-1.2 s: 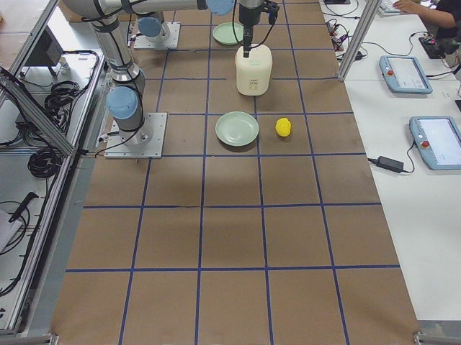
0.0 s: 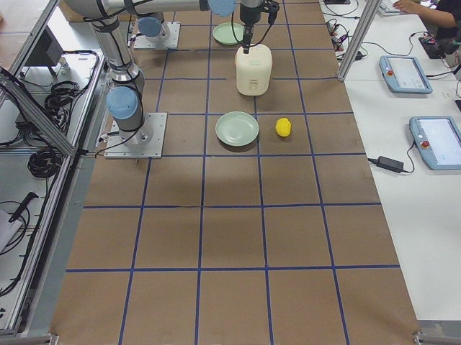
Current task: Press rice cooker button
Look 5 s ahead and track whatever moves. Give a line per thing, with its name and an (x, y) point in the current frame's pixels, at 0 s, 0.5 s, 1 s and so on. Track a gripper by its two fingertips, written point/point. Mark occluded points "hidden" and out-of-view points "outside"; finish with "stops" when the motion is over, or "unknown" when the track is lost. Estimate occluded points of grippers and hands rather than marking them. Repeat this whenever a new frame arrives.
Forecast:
black robot gripper: (245, 53)/(248, 53) (246, 52)/(249, 52) (247, 50)/(250, 51) (248, 50)/(251, 51) (250, 54)/(253, 54) (252, 57)/(255, 58) (253, 59)/(256, 60) (254, 62)/(257, 63) stops

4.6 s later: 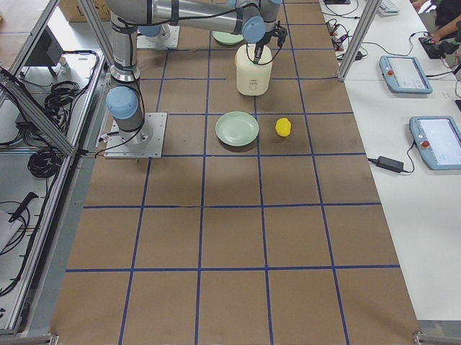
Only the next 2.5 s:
cream rice cooker lid: (254, 58) (254, 58) (254, 56) (254, 48) (256, 32) (256, 30)
black robot gripper: (254, 63)/(257, 64) (254, 63)/(257, 64) (257, 61)/(260, 61) (260, 53)/(263, 53) (259, 50)/(262, 50) (255, 48)/(258, 48)

